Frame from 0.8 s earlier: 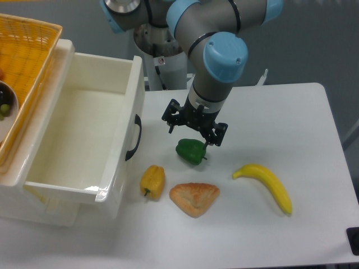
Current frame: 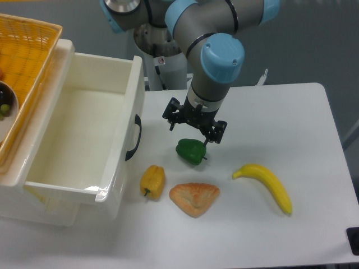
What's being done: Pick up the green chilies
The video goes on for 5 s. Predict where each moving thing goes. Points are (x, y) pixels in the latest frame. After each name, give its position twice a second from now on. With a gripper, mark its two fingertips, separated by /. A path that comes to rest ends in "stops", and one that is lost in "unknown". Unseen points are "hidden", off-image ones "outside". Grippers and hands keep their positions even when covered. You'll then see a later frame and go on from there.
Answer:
gripper: (199, 143)/(169, 129) (203, 141)/(173, 128) (204, 146)/(174, 136) (206, 147)/(178, 135) (207, 146)/(181, 133) (208, 151)/(186, 132) (201, 160)/(186, 136) (186, 166)/(177, 139) (179, 165)/(174, 137) (184, 160)/(180, 133) (190, 158)/(186, 131)

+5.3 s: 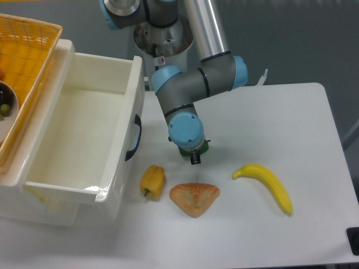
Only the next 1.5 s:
green bell pepper: (194, 146) (198, 143) (202, 134) (207, 123)
gripper: (191, 156)/(186, 132) (192, 148)/(189, 137) (205, 138)/(201, 127) (211, 120)/(204, 110)

